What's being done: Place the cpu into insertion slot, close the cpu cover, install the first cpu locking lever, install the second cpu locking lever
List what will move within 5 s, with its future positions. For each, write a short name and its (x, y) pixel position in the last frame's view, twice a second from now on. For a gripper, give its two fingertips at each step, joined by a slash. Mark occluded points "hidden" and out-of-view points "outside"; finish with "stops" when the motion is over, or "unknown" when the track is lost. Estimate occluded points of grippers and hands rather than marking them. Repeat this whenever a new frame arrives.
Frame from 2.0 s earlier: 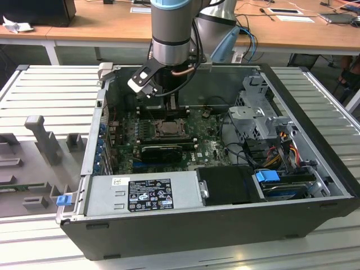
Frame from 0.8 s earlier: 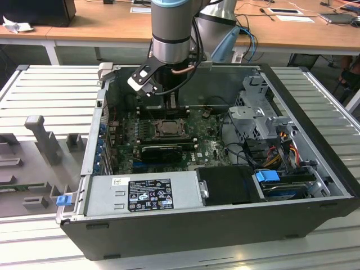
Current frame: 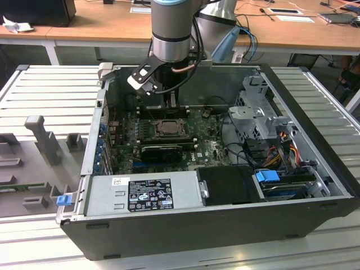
gripper: (170, 118)/(170, 118) (170, 117)/(170, 117) (170, 114)/(170, 114) (170, 111)/(170, 111) (171, 108)/(170, 107) stops

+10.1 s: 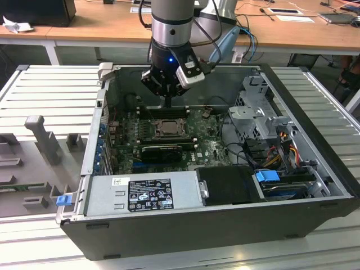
gripper: (168, 107)/(168, 107) (168, 107)/(167, 107) (166, 108)/(166, 108) (164, 108)/(164, 108) (162, 108)/(162, 108) (161, 108)/(160, 108) (160, 108)/(159, 108) (157, 108)/(157, 108) (154, 109)/(154, 109) (152, 109)/(152, 109) (149, 109)/(149, 109)

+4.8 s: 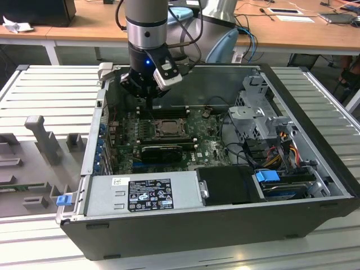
gripper: (150, 109)/(150, 109) (148, 109)/(148, 109) (147, 109)/(146, 109) (145, 109)/(145, 109) (141, 110)/(141, 110) (139, 111)/(139, 111) (139, 109)/(139, 109) (139, 108)/(139, 108) (141, 107)/(141, 107) (145, 107)/(145, 107) (147, 107)/(147, 107)

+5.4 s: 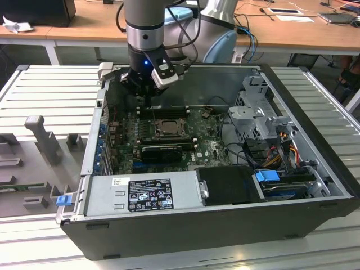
metal cpu locking lever: (154, 111) (157, 112) (161, 113) (164, 114) (166, 115) stops
gripper: (148, 107)/(148, 107) (150, 107)/(149, 107) (153, 107)/(152, 107) (155, 107)/(154, 107) (157, 107)/(156, 107) (161, 107)/(161, 107) (167, 107)/(167, 107) (171, 106)/(171, 106) (171, 110)/(170, 110) stops

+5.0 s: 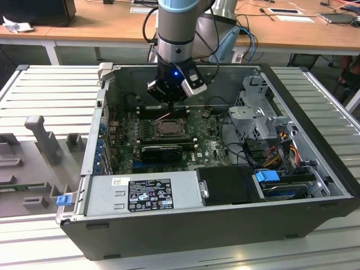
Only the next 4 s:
gripper: (170, 112)/(170, 112) (170, 112)/(170, 112) (172, 112)/(171, 112) (173, 113)/(173, 113) (173, 114)/(173, 114) (174, 115)/(174, 115) (174, 116)/(174, 116) stops

